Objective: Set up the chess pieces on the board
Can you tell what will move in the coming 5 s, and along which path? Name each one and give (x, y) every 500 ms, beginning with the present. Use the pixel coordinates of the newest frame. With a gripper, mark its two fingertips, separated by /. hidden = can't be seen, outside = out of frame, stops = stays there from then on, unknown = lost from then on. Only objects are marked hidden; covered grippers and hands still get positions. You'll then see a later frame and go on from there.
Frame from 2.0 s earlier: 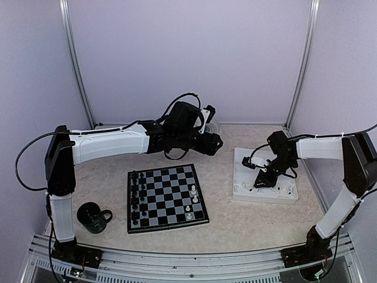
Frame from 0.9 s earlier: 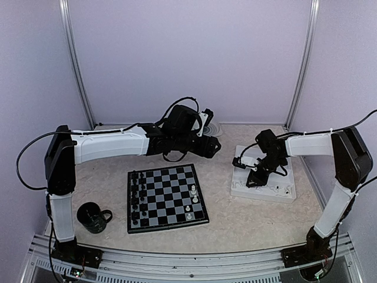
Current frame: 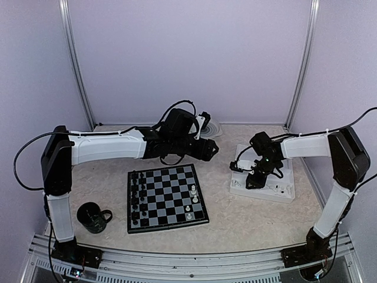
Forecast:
white pawn: hidden hidden hidden hidden hidden hidden (258, 182) (255, 184) (252, 188) (255, 189) (256, 183)
white pawn: hidden hidden hidden hidden hidden hidden (261, 182) (259, 185) (256, 188) hidden (258, 182)
robot's left gripper: (201, 145)/(218, 150) (201, 145)/(217, 150) (201, 143)/(218, 148) (200, 145)/(217, 149) (200, 145)/(217, 150) (200, 146)/(217, 150) (204, 147)/(221, 152) (213, 155)/(228, 160) (215, 163)/(231, 169) stops
robot's right gripper: (247, 188)/(249, 182) (251, 192)/(255, 184) (252, 191)/(255, 184) (252, 190)/(255, 184) (250, 190)/(253, 186) (247, 189)/(249, 186) (251, 178)/(251, 176) (250, 180)/(251, 179) (254, 187)/(257, 181) (257, 193)/(259, 189) (258, 187)/(259, 185)

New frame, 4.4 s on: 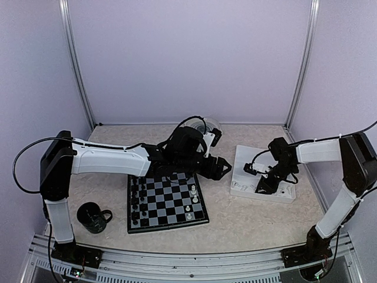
white pawn: (255, 190) (255, 184) (255, 180) (249, 176) (245, 173) (245, 174) (244, 173) (228, 164) (191, 179) hidden hidden
white pawn: hidden (258, 182) (257, 181) (252, 178) (248, 176) (247, 176) (246, 175) (246, 176) (248, 175) stops
robot's left gripper: (215, 162)/(231, 168) (215, 163)/(231, 169) (220, 166)/(234, 170) (231, 170)/(236, 168) (238, 169)/(243, 167) (239, 171)/(243, 169) (240, 171)/(243, 171) (226, 167)/(228, 167) (187, 180)/(189, 181) (188, 192)/(189, 193) (188, 197)/(189, 198)
robot's right gripper: (257, 193)/(259, 188) (258, 189)/(259, 187) (258, 182)/(259, 180) (252, 176)/(252, 174) (249, 179)/(249, 177) (248, 179)/(249, 177) (247, 177)/(248, 175) (247, 180)/(248, 178) (250, 177)/(251, 175) stops

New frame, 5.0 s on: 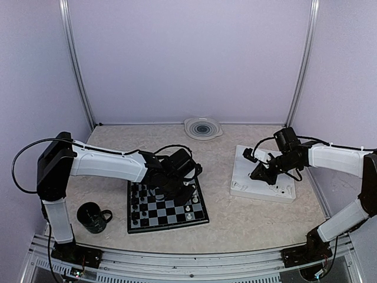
white pawn: (250, 175) (250, 175) (249, 176) (244, 173) (233, 165) (233, 165) (233, 165) (232, 166) (232, 151) (233, 135) (234, 134)
robot's left gripper: (188, 197)/(189, 198) (186, 199)/(187, 200) (184, 198)/(190, 201) (200, 165)/(212, 168) (223, 160)/(231, 159) (229, 165)/(235, 163) (231, 165)/(234, 164) (229, 167)/(231, 166) (228, 144)/(229, 143) (228, 135)/(229, 135) (230, 134)/(231, 133)
robot's right gripper: (252, 177)/(252, 175) (252, 177)/(253, 175) (252, 177)/(253, 175) (245, 175)/(246, 173) (234, 168)/(235, 165) (234, 168)/(234, 165) (234, 168)/(234, 165) (236, 168)/(237, 158) (245, 130)/(247, 127) (242, 132)/(239, 134) (235, 137)/(233, 139)

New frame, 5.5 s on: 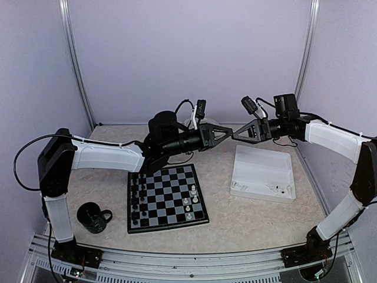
white pawn: (233, 134) (233, 133) (233, 130) (220, 134) hidden hidden hidden hidden (183, 190) stops
robot's left gripper: (230, 133)/(231, 132) (230, 132)/(231, 132) (231, 133)/(232, 132) (205, 136)/(213, 134) (138, 98)/(151, 96) (114, 117)/(127, 115) (115, 114)/(127, 112) (119, 116)/(130, 114) (163, 149)/(174, 154) (176, 175)/(176, 175) (179, 185)/(179, 185)
robot's right gripper: (234, 135)/(233, 137) (235, 134)/(234, 135) (235, 134)/(235, 134) (229, 132)/(229, 131) (195, 169)/(196, 168) (182, 186)/(182, 185) (184, 191)/(184, 189) (182, 191)/(182, 184) (242, 147)/(245, 141) (250, 159)/(253, 155) (250, 160)/(252, 156)

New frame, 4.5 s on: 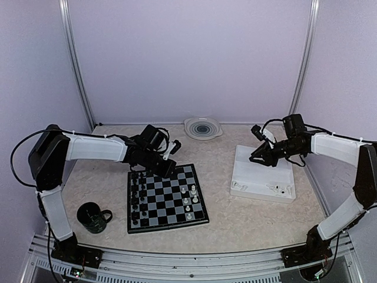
white pawn: (270, 187) (270, 187) (270, 187) (270, 187) (270, 187) (270, 187) (270, 187) (270, 187) (269, 188) (266, 185) (262, 173)
white chess piece: (275, 190) (275, 190) (275, 190) (275, 190) (275, 190) (275, 190) (275, 190) (275, 190) (273, 190) (270, 187) (266, 174)
robot's left gripper: (176, 175)/(176, 175) (179, 185)/(179, 185) (181, 188)/(181, 188) (183, 192)/(183, 192) (180, 184)/(180, 184) (185, 148)/(194, 152) (182, 146)/(191, 152) (182, 147)/(191, 152) (182, 147)/(191, 152) (185, 147)/(194, 153) (218, 145)/(227, 147)
robot's right gripper: (250, 159)/(253, 155) (250, 160)/(252, 156) (249, 162)/(251, 158) (249, 162)/(251, 158) (248, 163)/(251, 159) (249, 171)/(251, 168) (271, 179)/(273, 175) (276, 186)/(277, 183) (274, 192)/(276, 189) (272, 191)/(273, 189) (269, 176)/(270, 175)

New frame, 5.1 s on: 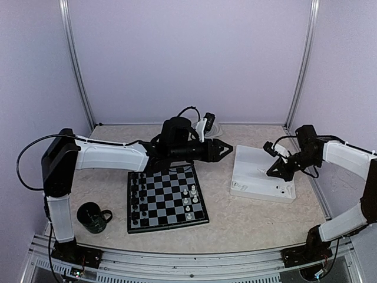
white pawn: (261, 170) (256, 166) (253, 166) (241, 166) hidden hidden (184, 186) stops
white chess piece: (265, 172) (259, 169) (257, 169) (255, 168) (256, 178) (256, 180) (256, 182) (256, 182) (256, 182) (253, 170) (247, 157)
robot's left gripper: (223, 148)/(231, 149) (245, 158)/(251, 155) (250, 164)/(253, 163) (240, 162)/(241, 162) (196, 165)/(197, 166) (185, 180)/(186, 181) (183, 184)/(184, 184) (185, 184)/(187, 185) (181, 173)/(189, 177) (216, 151)/(224, 152) (232, 162)/(239, 162)
robot's right gripper: (268, 174)/(269, 173) (262, 168)/(262, 167) (258, 170)/(259, 169) (257, 171)/(258, 170) (259, 180)/(259, 179) (259, 182)/(259, 181) (259, 183)/(259, 182) (259, 184)/(259, 183) (259, 184)/(259, 183) (257, 170)/(257, 170) (248, 163)/(248, 162)

